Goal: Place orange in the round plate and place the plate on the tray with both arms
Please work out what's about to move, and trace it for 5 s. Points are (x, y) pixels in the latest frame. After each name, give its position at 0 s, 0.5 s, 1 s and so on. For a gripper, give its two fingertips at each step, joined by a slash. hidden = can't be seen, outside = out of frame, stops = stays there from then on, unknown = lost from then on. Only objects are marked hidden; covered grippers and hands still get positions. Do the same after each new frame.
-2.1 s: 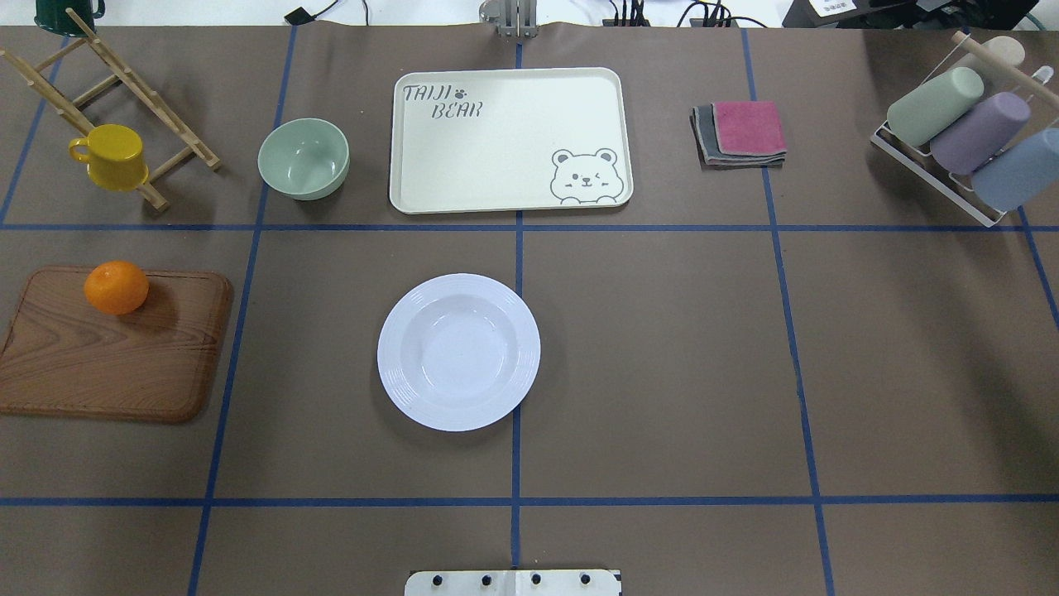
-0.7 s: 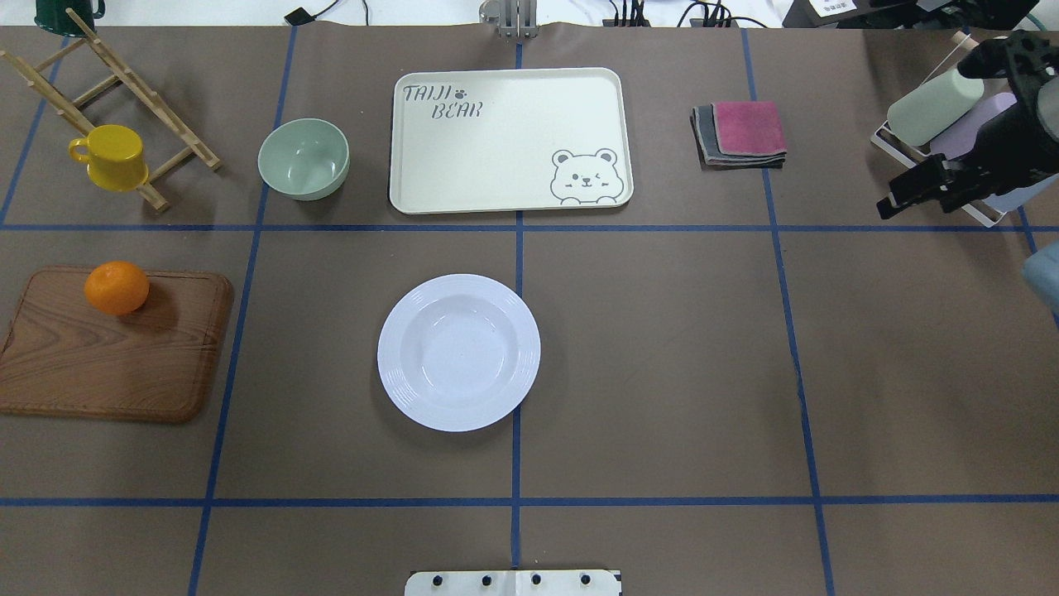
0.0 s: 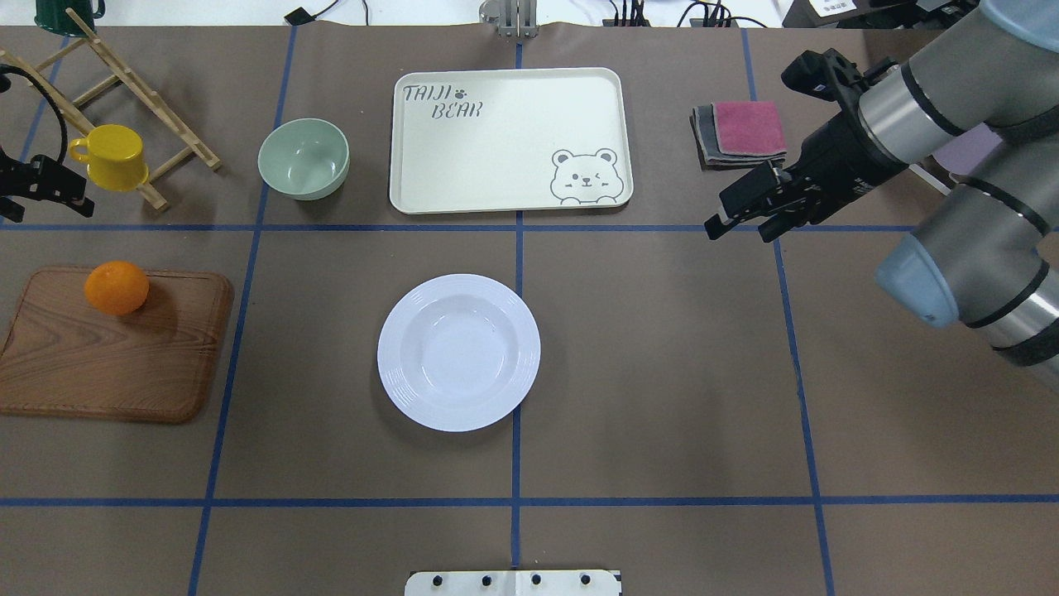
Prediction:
orange: (116, 288) (116, 288) (116, 288) (119, 290) (123, 288) (154, 268) (234, 276) (335, 301) (430, 328) (478, 360) (487, 368)
robot's left gripper: (22, 217)/(87, 213) (57, 232)/(119, 225) (75, 260)/(136, 254) (93, 282)/(153, 275) (99, 286)/(154, 279) (126, 272)/(175, 266) (250, 252)/(301, 241) (360, 287)/(412, 275) (398, 319)/(450, 308) (391, 311)/(457, 298) (319, 291)/(388, 286)
robot's right gripper: (710, 234)/(760, 237) (649, 265)/(698, 267) (614, 291)/(663, 292) (604, 301)/(653, 302) (601, 305)/(650, 305) (597, 310)/(646, 310) (577, 307)/(624, 310) (554, 316)/(599, 323) (557, 330)/(599, 336) (547, 338)/(588, 342) (526, 346)/(567, 349)

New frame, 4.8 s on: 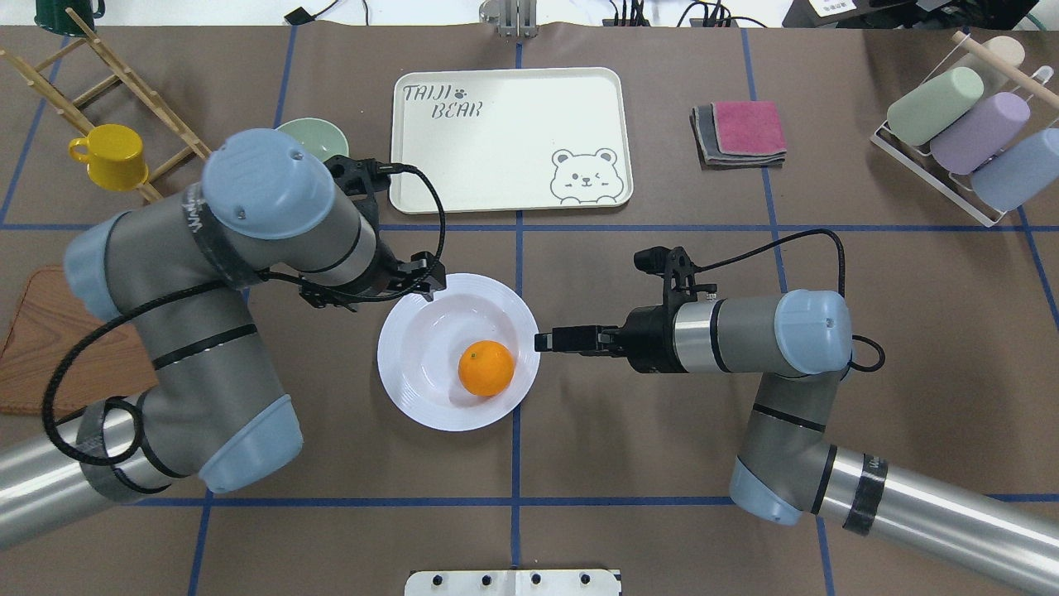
orange: (487, 368) (487, 368) (487, 368) (480, 369) (459, 369) (441, 371) (419, 314) (424, 243) (448, 175) (476, 127) (499, 112)
white round plate: (458, 351) (458, 351) (458, 351) (455, 351) (442, 352) (442, 348) (442, 311) (447, 252) (467, 184) (491, 138) (512, 122)
robot's left gripper: (360, 304)/(428, 295) (293, 283)/(362, 279) (283, 281)/(353, 277) (282, 279)/(351, 275) (280, 278)/(350, 274) (278, 278)/(348, 274) (228, 269)/(298, 269) (146, 245)/(217, 252) (105, 229)/(177, 241) stops
robot's right gripper: (536, 343)/(578, 347) (517, 349)/(557, 352) (509, 353)/(549, 356) (501, 353)/(534, 355) (507, 350)/(513, 351) (505, 343)/(508, 344) (498, 306)/(501, 307) (506, 253)/(508, 255) (519, 194)/(520, 197) (531, 153)/(532, 156) (551, 142)/(552, 144)

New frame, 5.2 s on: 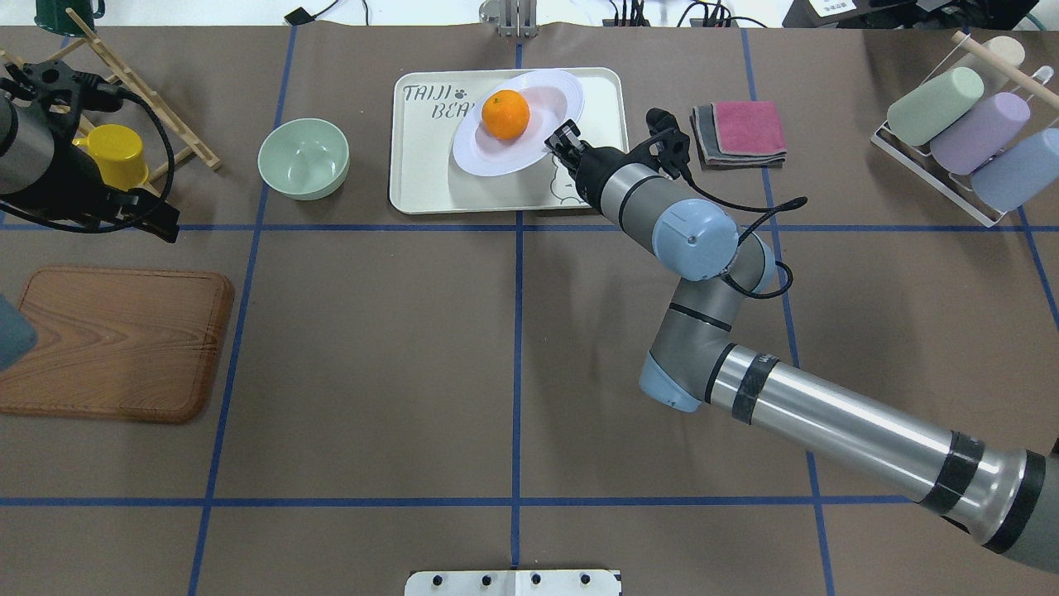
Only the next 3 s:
orange: (505, 114) (512, 116) (513, 126) (516, 143) stops
robot's left gripper: (99, 225)/(171, 237) (95, 223)/(168, 235) (66, 210)/(140, 226) outside/(8, 224) outside outside outside
robot's right gripper: (552, 141)/(554, 144) (548, 127)/(579, 159) (585, 148)/(641, 171) (697, 149)/(767, 149) (864, 162)/(936, 154) (1004, 214)/outside outside

